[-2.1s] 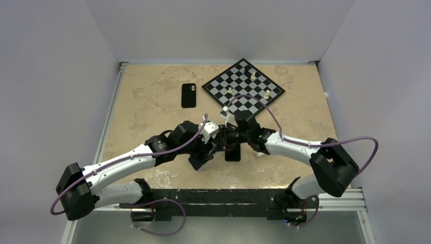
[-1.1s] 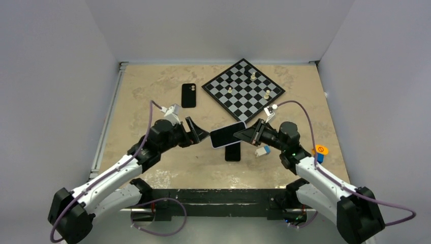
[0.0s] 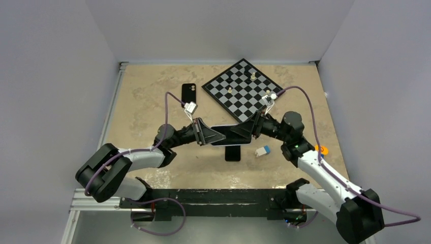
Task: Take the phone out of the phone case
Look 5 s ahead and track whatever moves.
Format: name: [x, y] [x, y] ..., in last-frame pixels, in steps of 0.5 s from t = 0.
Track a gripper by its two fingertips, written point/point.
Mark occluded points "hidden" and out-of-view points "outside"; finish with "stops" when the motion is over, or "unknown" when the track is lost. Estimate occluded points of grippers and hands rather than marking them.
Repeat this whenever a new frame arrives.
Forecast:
black smartphone: [231, 135] [226, 145] [220, 159] [219, 162] [219, 162] [221, 157] [220, 149] [218, 148] stops
lavender phone case: [231, 135] [226, 145] [220, 159] [219, 162] [219, 162] [221, 157] [220, 149] [218, 148] stops
robot's left gripper: [226, 136]/[226, 136] [219, 143]/[220, 144] [214, 159]/[215, 160] [215, 159]/[215, 160] [214, 158]/[214, 160] [212, 141]/[215, 147] [221, 135]/[221, 136] [221, 135]/[221, 136] [222, 131]/[222, 132] [218, 140]/[218, 142] [220, 137]/[220, 138]
robot's right gripper: [231, 128]/[234, 126] [233, 144]/[239, 138] [221, 164]/[223, 158] [218, 171]/[218, 166] [214, 169]/[214, 168] [215, 163]/[215, 162] [213, 155]/[213, 154] [212, 156]/[212, 151] [214, 161]/[214, 160] [215, 164]/[215, 163] [216, 166]/[215, 160]

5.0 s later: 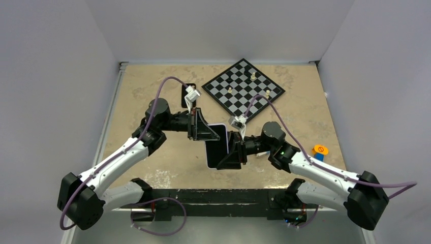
black smartphone: [217, 146] [214, 142] [210, 143] [208, 125] [204, 107] [200, 97] [199, 99] [194, 98] stops
lavender phone case: [217, 146] [214, 142] [210, 143] [208, 125] [204, 107] [200, 97] [199, 99] [194, 98] stops
robot's left gripper: [220, 136]/[220, 137] [217, 129]/[216, 129] [214, 133]/[214, 133] [211, 118]/[212, 118] [202, 89]/[202, 89] [199, 87]/[199, 87] [200, 89]/[200, 89] [200, 89]/[200, 88] [197, 84]/[196, 83] stops
robot's right gripper: [217, 167]/[215, 161] [222, 171]/[218, 164] [219, 168]/[216, 162] [214, 148]/[213, 143] [211, 117]/[210, 114] [211, 112]/[210, 111] [212, 116]/[211, 115] [199, 121]/[199, 119] [198, 122]/[198, 114] [200, 120]/[200, 115] [197, 119]/[197, 118]

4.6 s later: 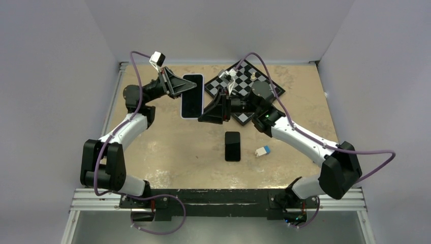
black smartphone: [193, 96] [191, 98] [188, 96] [185, 92] [183, 84] [182, 78] [189, 84] [192, 82] [195, 79] [194, 77] [192, 80]
lavender phone case: [193, 96] [191, 98] [188, 96] [185, 92] [183, 84] [182, 78] [189, 84] [192, 82] [195, 79] [194, 77] [192, 80]
robot's left gripper: [197, 84]/[196, 84] [196, 86]/[196, 85] [193, 85]/[192, 84] [193, 81]/[192, 79] [190, 73]/[189, 72] [186, 68]/[185, 67] [193, 72]/[192, 71] [194, 67]/[192, 66] [196, 65]/[195, 64] stops
robot's right gripper: [198, 119]/[198, 116] [198, 121]/[197, 118] [195, 119]/[195, 116] [191, 115]/[190, 112] [191, 104]/[192, 101] [193, 97]/[195, 94] [192, 108]/[203, 97] [198, 115]/[207, 106] [189, 106]/[196, 96] [182, 100]/[189, 93] [182, 98]/[185, 95]

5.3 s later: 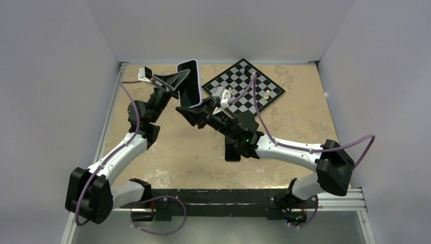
black smartphone: [189, 84] [189, 87] [193, 90] [195, 91] [195, 92] [194, 91] [191, 88] [189, 84] [196, 89] stops
lavender phone case: [189, 84] [189, 87] [193, 90] [195, 91] [195, 92] [194, 91] [191, 88] [189, 84] [196, 89] stops
robot's left gripper: [192, 71]/[190, 70] [190, 74]/[189, 72] [195, 77]/[194, 76] [199, 78]/[199, 77] [199, 79]/[199, 78] [199, 78]/[198, 77] [197, 76]/[196, 75] [194, 71]/[193, 69] [202, 77]/[201, 75] stops
robot's right gripper: [179, 104]/[182, 100] [181, 103]/[183, 99] [197, 118]/[210, 105] [204, 127]/[207, 114] [199, 118]/[200, 110] [198, 115]/[198, 114] [197, 112]/[197, 110] [195, 100]/[195, 99] [207, 120]/[210, 111] [201, 120]/[202, 110] [201, 114]/[202, 109]

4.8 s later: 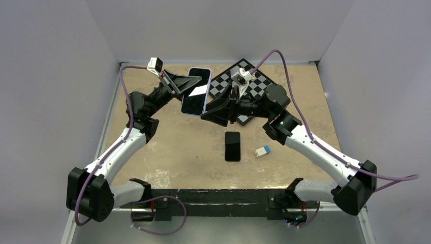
black smartphone: [196, 91] [195, 90] [193, 88] [190, 84] [191, 80] [197, 86] [199, 89] stops
lavender phone case: [196, 91] [195, 90] [193, 88] [190, 84] [191, 80] [197, 86] [199, 89] stops
robot's left gripper: [202, 78]/[201, 77] [201, 78]/[200, 77] [199, 76]/[198, 74] [196, 71]/[195, 70] [194, 67]/[193, 65] [197, 70]/[196, 68] [207, 79]/[206, 78] [207, 80]/[206, 79] [205, 79]/[204, 77] stops
robot's right gripper: [201, 116]/[202, 108] [201, 114]/[201, 110] [199, 111]/[199, 107] [197, 104]/[197, 100] [201, 98]/[203, 94] [204, 102]/[206, 100] [210, 114]/[213, 111] [208, 112]/[209, 110] [205, 111]/[207, 110] [200, 107]/[202, 107] [198, 107]/[198, 107]

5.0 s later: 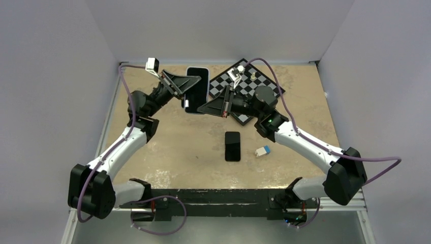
black smartphone: [197, 90] [210, 84] [211, 83] [211, 83] [212, 82] [215, 88] [229, 111] [232, 116] [232, 121] [232, 125] [224, 133]
lavender phone case: [197, 90] [210, 84] [211, 83] [211, 83] [212, 82] [212, 84] [191, 81] [187, 83] [187, 88] [188, 92] [188, 92]
robot's left gripper: [202, 79]/[201, 78] [200, 104]/[200, 107] [198, 107]/[200, 111] [200, 103]/[201, 107] [201, 100]/[202, 102] [200, 96]/[201, 96] [183, 90]/[183, 90] [181, 91]/[181, 91] [182, 97]/[182, 96] [179, 102]/[186, 97] [169, 100]/[181, 92]
robot's right gripper: [198, 108]/[199, 108] [211, 102]/[211, 102] [212, 102]/[212, 102] [212, 102]/[212, 102] [212, 101]/[212, 101] [213, 106]/[213, 106] [230, 128]/[230, 128] [233, 132]/[233, 132] [233, 135]/[233, 135] [233, 139]/[234, 139] [231, 147]/[231, 147]

